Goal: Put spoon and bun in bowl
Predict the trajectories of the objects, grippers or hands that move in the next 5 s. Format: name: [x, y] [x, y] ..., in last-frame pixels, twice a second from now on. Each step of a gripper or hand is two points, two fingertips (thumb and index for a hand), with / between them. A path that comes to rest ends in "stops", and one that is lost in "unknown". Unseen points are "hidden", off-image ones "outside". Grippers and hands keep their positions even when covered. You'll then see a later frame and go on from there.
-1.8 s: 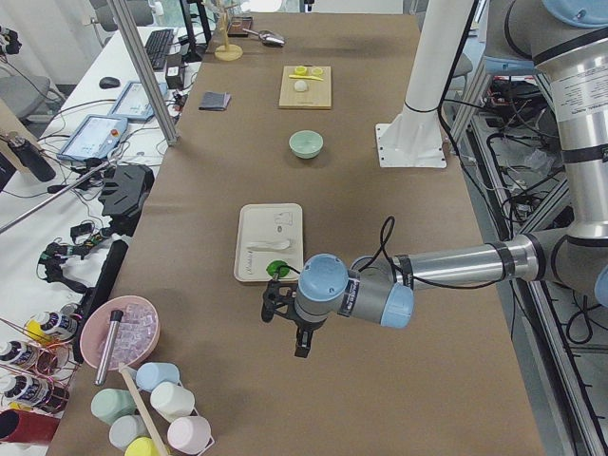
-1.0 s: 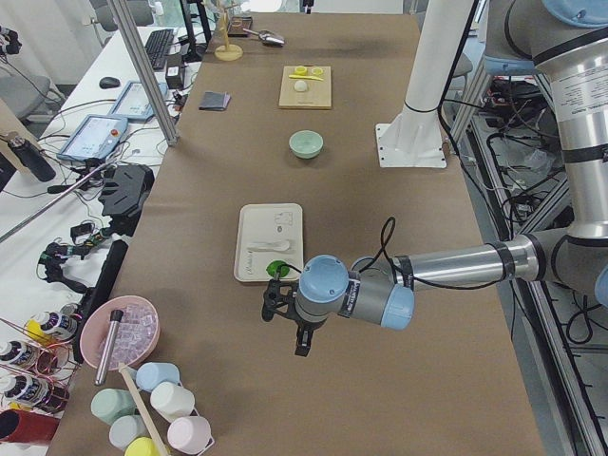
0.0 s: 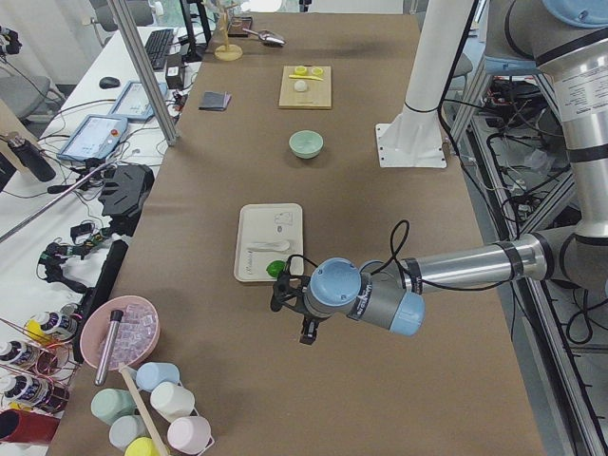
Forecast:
white spoon: [269, 245] [269, 245] [269, 245] [269, 245] [269, 245] [269, 245] [269, 236] [269, 226] [273, 205] [281, 171] [289, 137]
robot's left gripper: [305, 332]/[313, 298] [306, 329]/[313, 295] [300, 319]/[307, 285] [273, 290]/[279, 262] [266, 254]/[270, 234] [258, 251]/[262, 235] [260, 253]/[263, 243] [262, 243]/[263, 242] [261, 192]/[262, 190] [274, 150]/[274, 149] [287, 139]/[287, 138]
robot's right gripper: [307, 14]/[302, 7] [310, 15]/[306, 10] [309, 18]/[304, 13] [299, 38]/[297, 33] [295, 62]/[295, 56] [298, 70]/[297, 64] [298, 72]/[297, 66] [298, 72]/[296, 66] [296, 73]/[295, 67] [297, 80]/[296, 74] [297, 85]/[296, 78]

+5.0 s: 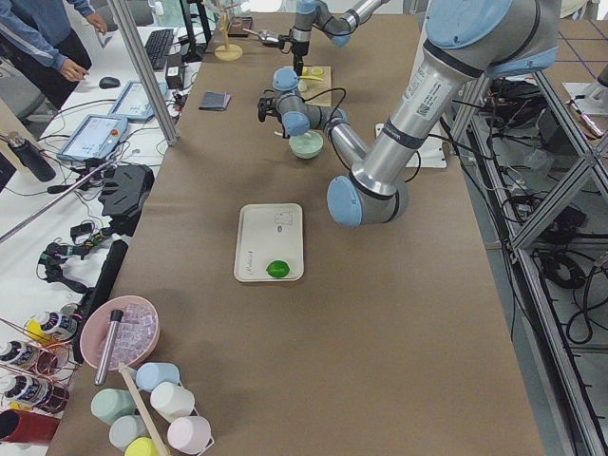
round white bun: [300, 85] [300, 85] [300, 85] [302, 94] [305, 111] [307, 125] [309, 136] [311, 146] stops
human hand on the left: [86, 71]/[85, 77] [96, 73]/[98, 78] [106, 74]/[111, 80] stops
human hand on the right: [98, 29]/[104, 33] [108, 36]/[113, 37] [118, 42]/[123, 40] [123, 45]/[128, 42] stops
robot's left gripper: [288, 138]/[288, 137] [289, 141]/[290, 131] [289, 143]/[290, 127] [283, 140]/[283, 122] [269, 175]/[274, 152] [259, 207]/[267, 182] [256, 212]/[266, 187] [244, 248]/[258, 222] [272, 309]/[286, 277] [293, 336]/[306, 303] [280, 334]/[293, 302]
robot's right gripper: [297, 85]/[296, 78] [298, 87]/[296, 81] [300, 90]/[300, 87] [298, 90]/[298, 89] [297, 108]/[297, 107] [310, 129]/[310, 129] [307, 137]/[309, 130] [298, 103]/[298, 94] [291, 57]/[288, 49] [299, 30]/[295, 23] [301, 19]/[297, 12]

